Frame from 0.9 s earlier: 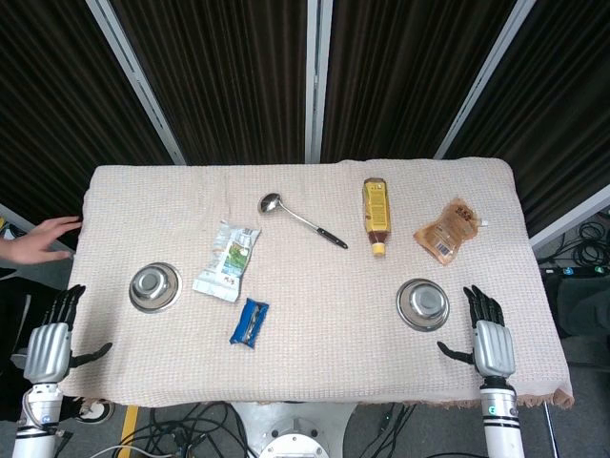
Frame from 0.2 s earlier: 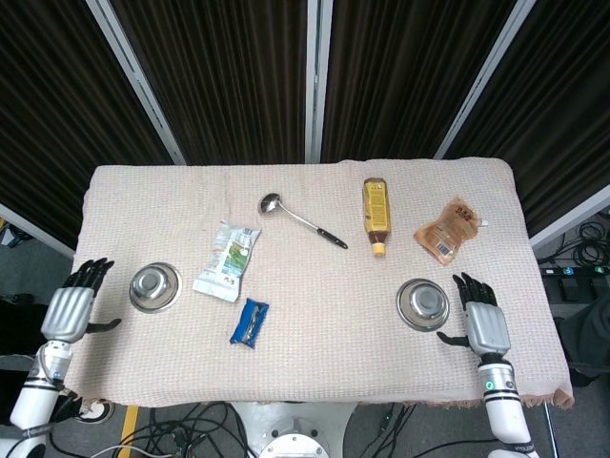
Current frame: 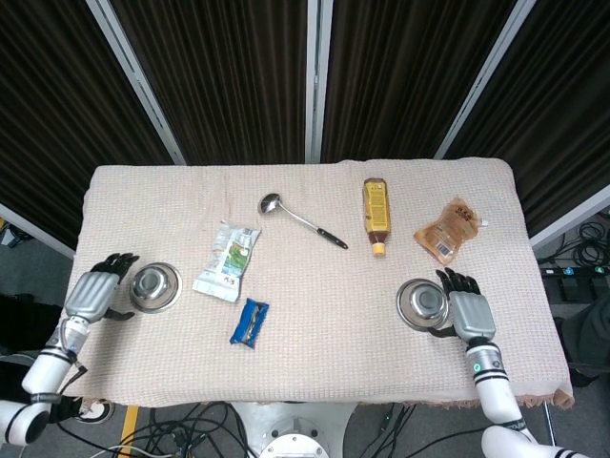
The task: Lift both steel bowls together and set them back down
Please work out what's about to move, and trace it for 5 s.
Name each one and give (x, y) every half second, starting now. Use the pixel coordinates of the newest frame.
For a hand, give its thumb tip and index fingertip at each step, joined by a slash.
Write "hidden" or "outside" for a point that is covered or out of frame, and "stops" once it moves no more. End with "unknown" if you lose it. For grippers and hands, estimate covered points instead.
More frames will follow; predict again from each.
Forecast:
steel bowl: (155, 287) (155, 287) (155, 287) (155, 285) (160, 245) (208, 244) (238, 248) (232, 239) (233, 242) (160, 257) (145, 271)
steel bowl: (422, 304) (422, 304) (422, 304) (419, 303) (398, 275) (334, 257) (282, 246) (276, 240) (265, 246) (332, 255) (388, 289)
left robot hand: (133, 314)/(139, 257) (146, 309)/(161, 256) (152, 311)/(166, 266) (154, 309)/(163, 263) (169, 273)/(159, 221) (218, 274)/(207, 218) (246, 279)/(237, 220) (241, 272)/(231, 212) (240, 274)/(231, 215) (167, 284)/(163, 233) (145, 295)/(150, 249)
right robot hand: (429, 329)/(437, 271) (420, 330)/(423, 273) (412, 325)/(415, 273) (406, 319)/(413, 279) (389, 293)/(397, 249) (335, 276)/(334, 232) (282, 264)/(278, 222) (283, 253)/(278, 214) (270, 262)/(261, 222) (330, 274)/(332, 229) (380, 308)/(386, 264)

